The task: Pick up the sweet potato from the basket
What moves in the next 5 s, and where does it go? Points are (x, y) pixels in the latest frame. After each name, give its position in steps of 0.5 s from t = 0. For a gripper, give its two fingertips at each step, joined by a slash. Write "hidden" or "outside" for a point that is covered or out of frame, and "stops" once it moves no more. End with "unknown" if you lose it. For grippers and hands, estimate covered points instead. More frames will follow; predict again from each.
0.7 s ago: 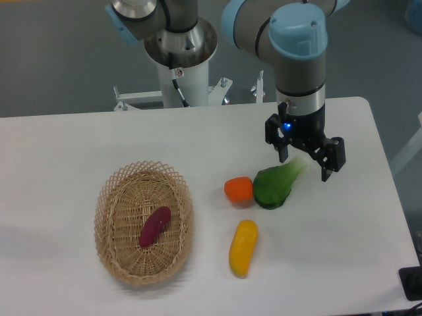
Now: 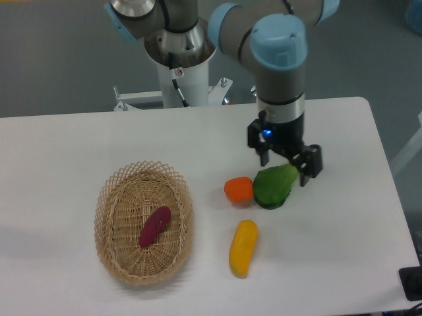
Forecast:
purple sweet potato: (154, 226) (154, 226) (154, 226) (154, 226) (154, 226) (151, 227) (154, 231) (167, 239) (227, 220) (276, 199) (313, 183)
gripper: (308, 181)/(271, 163) (240, 204)/(200, 194) (190, 214)/(156, 200) (174, 225)/(143, 209) (170, 227)/(140, 212) (164, 229)/(147, 220) (160, 229)/(151, 224) (172, 238)/(162, 233) (230, 222)/(218, 217) (308, 185)/(296, 179) (326, 181)/(314, 175)

